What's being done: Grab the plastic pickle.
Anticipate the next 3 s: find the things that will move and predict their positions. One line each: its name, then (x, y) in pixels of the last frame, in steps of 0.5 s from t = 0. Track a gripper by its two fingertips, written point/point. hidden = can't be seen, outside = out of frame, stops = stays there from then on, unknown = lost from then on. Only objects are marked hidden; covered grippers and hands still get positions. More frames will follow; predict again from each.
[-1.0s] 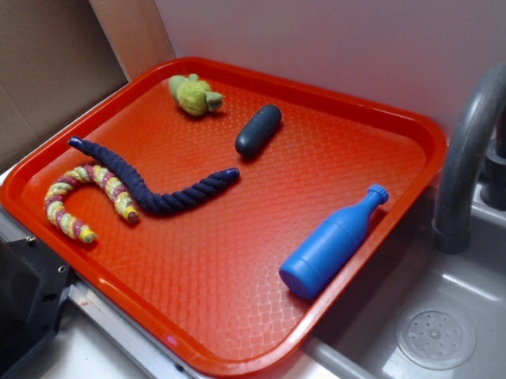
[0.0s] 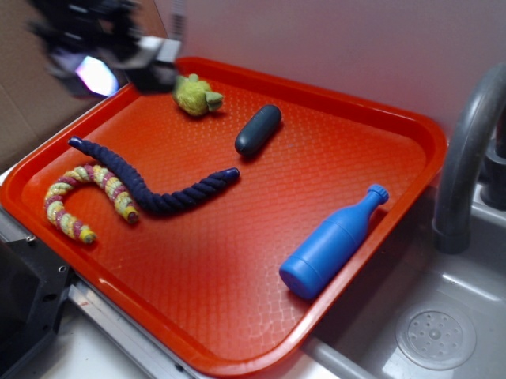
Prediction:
dark green plastic pickle: (258, 131) (258, 131) (258, 131) (258, 131) (259, 132) (204, 124) (126, 85)
robot's right gripper: (112, 89)/(162, 82) (183, 108)/(235, 102) (177, 106)/(229, 102) (206, 117)/(257, 114) (256, 123)/(299, 122) (227, 126)/(258, 126) (147, 75)/(174, 81)

